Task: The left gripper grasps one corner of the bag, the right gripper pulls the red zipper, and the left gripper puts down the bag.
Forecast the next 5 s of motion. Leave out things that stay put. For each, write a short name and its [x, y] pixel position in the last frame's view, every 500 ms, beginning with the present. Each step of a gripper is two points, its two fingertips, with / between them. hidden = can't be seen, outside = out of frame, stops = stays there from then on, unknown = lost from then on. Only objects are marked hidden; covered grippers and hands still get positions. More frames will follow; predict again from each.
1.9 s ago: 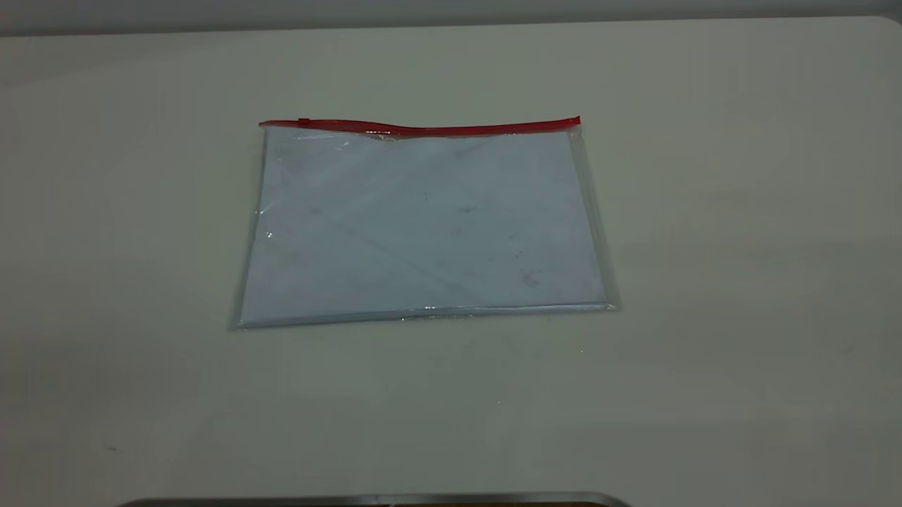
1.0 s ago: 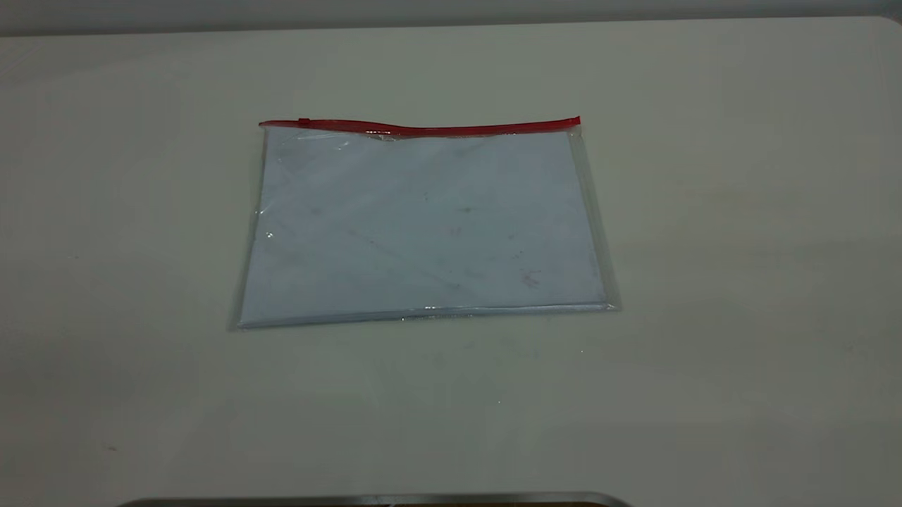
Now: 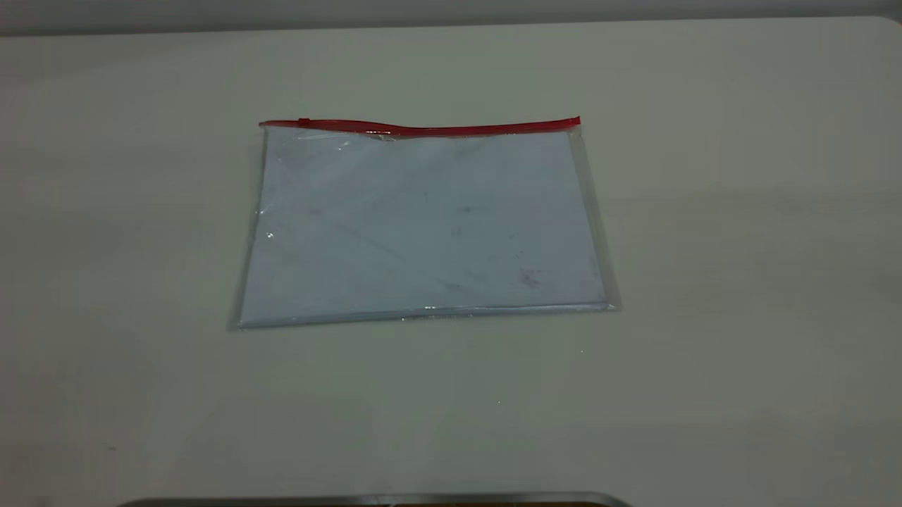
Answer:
clear bag with red zipper: [423, 221] [423, 221] [423, 221] [423, 221] [423, 221] [423, 221] [423, 221] [423, 221] [424, 220] [399, 216] [418, 205]
robot's left gripper: outside outside outside [124, 58]/[166, 37] [195, 135]/[228, 119] [229, 140]/[258, 124] [256, 152]/[280, 133] [269, 155]/[289, 135] [286, 149]/[291, 142] [280, 117]/[280, 117] [334, 82]/[333, 85]
robot's right gripper: outside outside outside outside [752, 47]/[806, 41] [663, 100]/[708, 91] [661, 100]/[706, 90] [661, 95]/[707, 84] [661, 95]/[706, 84] [633, 36]/[673, 21] [538, 20]/[563, 9]

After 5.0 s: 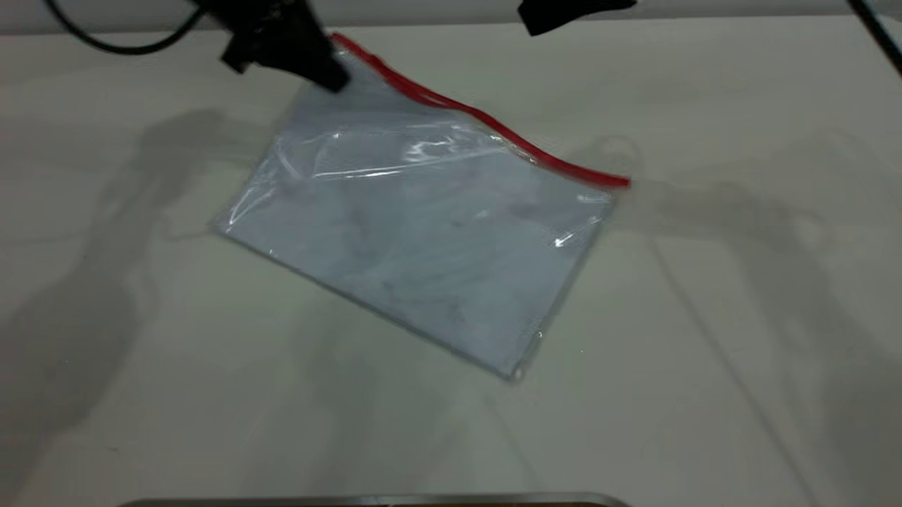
clear bag with red zipper: [420, 204] [487, 247] [509, 260] [515, 256] [516, 255] [516, 254] [513, 244] [510, 238] [505, 234] [501, 231] [497, 230]
robot's left gripper: [346, 81]/[344, 84] [439, 96]/[437, 100] [475, 82]/[473, 85] [481, 76]/[479, 80] [482, 76]/[480, 79] [482, 76]/[480, 79] [483, 71]/[482, 74] [460, 49]/[459, 52] [440, 40]/[439, 42] [429, 49]/[428, 52] [413, 63]/[412, 65]
robot's right gripper: [533, 22]/[558, 10] [500, 61]/[522, 50] [497, 64]/[522, 51] [503, 62]/[520, 52] [507, 59]/[513, 56] [510, 67]/[511, 66] [528, 92]/[530, 91] [554, 115]/[555, 115] [603, 151]/[604, 149] [673, 198]/[675, 197] [729, 226]/[730, 225]

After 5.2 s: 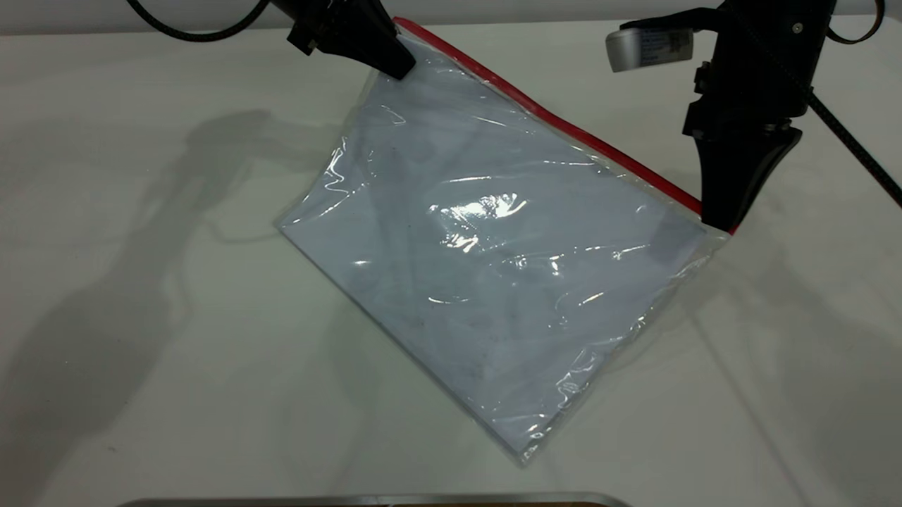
clear bag with red zipper: [496, 230] [476, 261] stops
robot's left gripper: [410, 66]/[409, 68] [391, 69]/[388, 87] outside outside outside outside outside outside outside outside outside
robot's right gripper: [724, 224]/[726, 223] [678, 205]/[705, 190] outside outside outside outside outside outside outside outside outside

